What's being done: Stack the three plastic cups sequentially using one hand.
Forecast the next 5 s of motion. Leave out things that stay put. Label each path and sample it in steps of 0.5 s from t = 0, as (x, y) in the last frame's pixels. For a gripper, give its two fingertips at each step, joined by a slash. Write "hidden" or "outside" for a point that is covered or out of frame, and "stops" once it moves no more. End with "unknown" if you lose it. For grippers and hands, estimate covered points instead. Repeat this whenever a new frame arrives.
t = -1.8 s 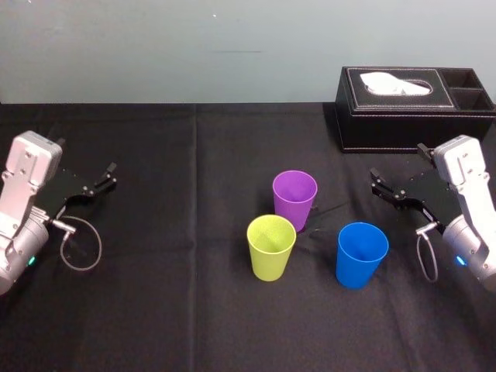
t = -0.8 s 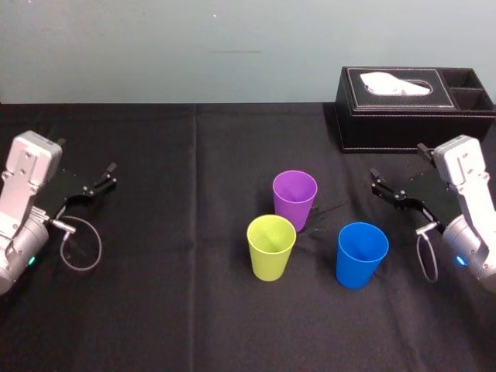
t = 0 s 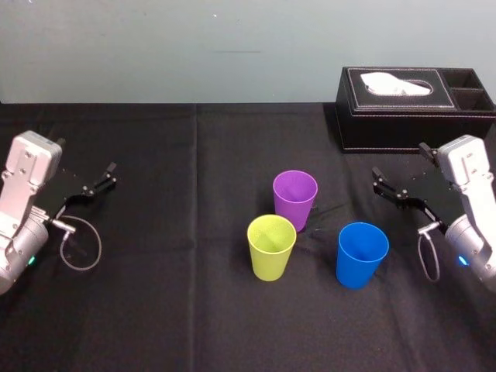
blue plastic cup: (361, 254) (361, 254) (361, 254) (361, 254) (361, 254) (361, 254) (361, 254) (363, 232) (366, 209) (342, 186) (317, 162)
robot's right gripper: (375, 168)/(418, 147) (395, 184)/(440, 163) (394, 257)/(436, 230) (365, 280)/(404, 252) (348, 274)/(386, 246) (337, 266)/(375, 239) (337, 264)/(371, 239) (341, 261)/(368, 241) (345, 214)/(373, 194) (315, 160)/(343, 142) (290, 147)/(317, 129)

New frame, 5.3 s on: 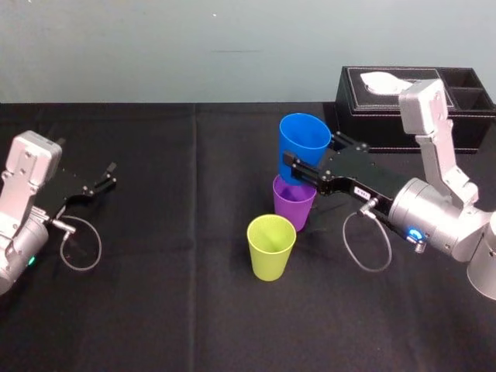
blue plastic cup: (303, 148) (300, 154) (297, 159) (295, 167) (295, 177) (294, 194) stops
robot's right gripper: (283, 154)/(310, 137) (280, 160)/(306, 142) (279, 165)/(303, 146) (278, 173)/(302, 155) (279, 181)/(303, 162) (275, 184)/(309, 158) (290, 184)/(325, 157) (307, 255)/(338, 221) (288, 286)/(318, 249) (266, 275)/(295, 240) (250, 266)/(279, 232)

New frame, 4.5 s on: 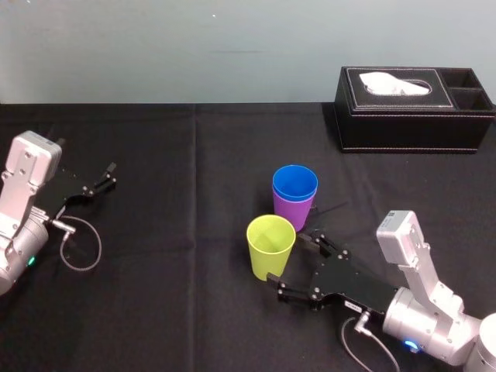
lime green plastic cup: (270, 246) (270, 246) (270, 246) (271, 238) (273, 224) (291, 170) (298, 154) (302, 149) (300, 156) (297, 162) (296, 173)
robot's right gripper: (266, 275)/(295, 240) (250, 266)/(279, 232) (246, 262)/(276, 228) (250, 257)/(273, 232) (254, 240)/(276, 215) (272, 174)/(295, 150) (285, 150)/(308, 129) (282, 153)/(305, 132) (280, 163)/(302, 143) (278, 171)/(300, 151) (276, 173)/(302, 149)

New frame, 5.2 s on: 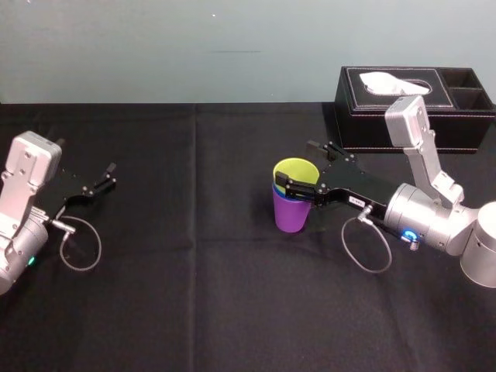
robot's right gripper: (275, 175)/(305, 147) (284, 166)/(316, 139) (338, 149)/(379, 134) (347, 176)/(390, 165) stops

